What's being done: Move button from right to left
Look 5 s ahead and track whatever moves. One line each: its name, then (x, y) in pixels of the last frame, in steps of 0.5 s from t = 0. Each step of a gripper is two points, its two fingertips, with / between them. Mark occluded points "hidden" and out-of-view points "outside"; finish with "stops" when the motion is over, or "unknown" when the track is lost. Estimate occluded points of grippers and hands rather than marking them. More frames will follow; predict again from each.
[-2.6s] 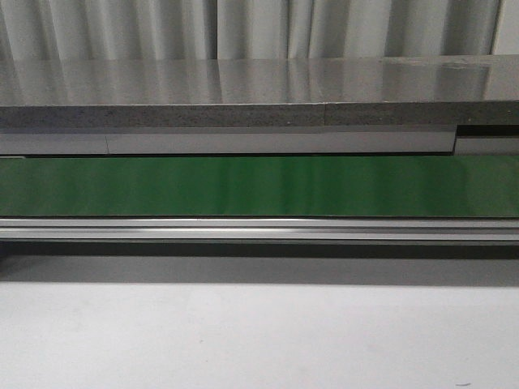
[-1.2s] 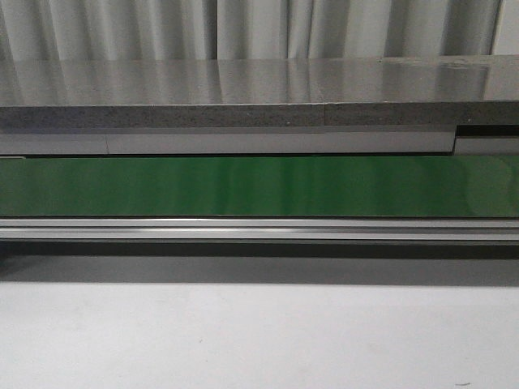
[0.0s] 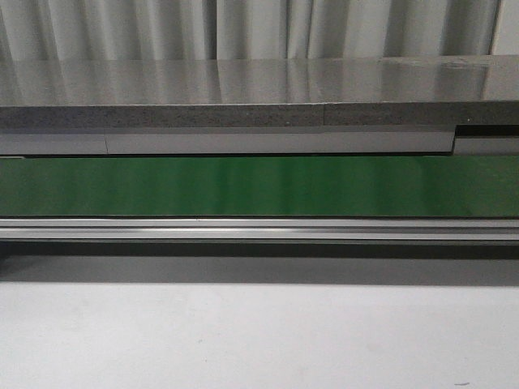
yellow push button switch: hidden hidden hidden hidden hidden (510, 165) (487, 169) (452, 170) (414, 170) (377, 170) (339, 170)

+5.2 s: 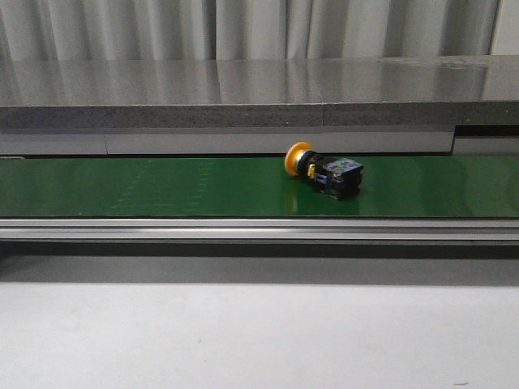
yellow push button switch: (324, 170) (288, 171) (252, 171) (217, 171) (180, 171) (143, 171) (106, 171) (71, 171) (37, 170) (19, 171) hidden
black robot gripper: outside outside outside outside outside outside (42, 89)/(0, 96) (62, 120)/(0, 127) (75, 160)/(0, 167) (55, 172)/(0, 177) outside

